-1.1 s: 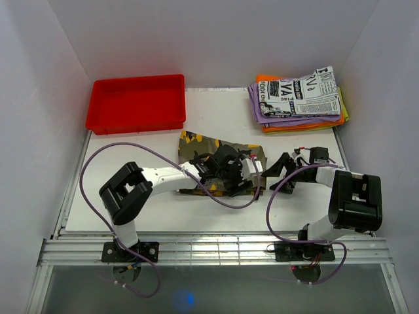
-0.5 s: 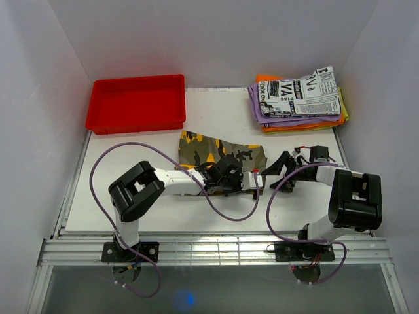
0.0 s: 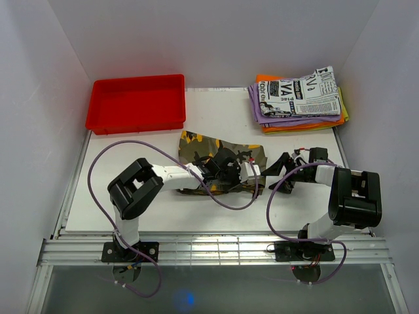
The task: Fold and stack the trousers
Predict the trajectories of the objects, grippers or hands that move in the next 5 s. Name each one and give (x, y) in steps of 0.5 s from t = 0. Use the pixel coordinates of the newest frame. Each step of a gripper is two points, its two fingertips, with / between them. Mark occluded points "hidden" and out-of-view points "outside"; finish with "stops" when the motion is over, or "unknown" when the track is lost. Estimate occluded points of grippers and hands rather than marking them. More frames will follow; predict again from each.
camouflage trousers: (221, 167) (217, 165) (217, 164) (217, 164) (217, 164) (217, 164) (219, 163) (243, 124) (279, 86) (300, 83) (300, 85)
robot's left gripper: (241, 187)/(241, 187) (240, 181)/(240, 181) (240, 179)/(240, 179) (223, 167)/(233, 176) (165, 165)/(179, 160) (173, 183)/(184, 176) (183, 178)/(186, 177) (211, 127)/(214, 128) (254, 100)/(257, 102) (268, 105)/(270, 107) (265, 109)/(268, 111)
robot's right gripper: (261, 174)/(269, 186) (257, 173)/(264, 186) (250, 171)/(256, 183) (252, 177)/(252, 178) (254, 176)/(254, 177) (252, 179)/(252, 179) (255, 171)/(256, 171) (279, 123)/(280, 122) (328, 88)/(330, 88) (342, 93)/(344, 93) (339, 96)/(341, 95)

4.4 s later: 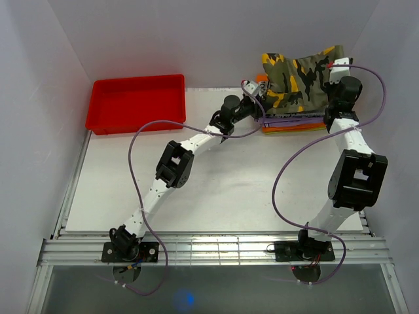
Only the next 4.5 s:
robot's left gripper: (268, 102)/(271, 104) (266, 107)/(269, 109) (251, 95)/(260, 99) (236, 103)/(250, 107) (215, 90)/(230, 93) (174, 105)/(190, 104) (165, 105)/(181, 102) (163, 109)/(178, 105) (160, 109)/(176, 106) (153, 116)/(170, 114)
robot's right gripper: (342, 88)/(344, 88) (342, 97)/(343, 96) (345, 96)/(365, 94) (342, 95)/(365, 93) (291, 73)/(310, 65) (243, 86)/(254, 78) (255, 81)/(265, 73) (262, 80)/(263, 79) (256, 78)/(275, 72) (274, 71)/(296, 62)

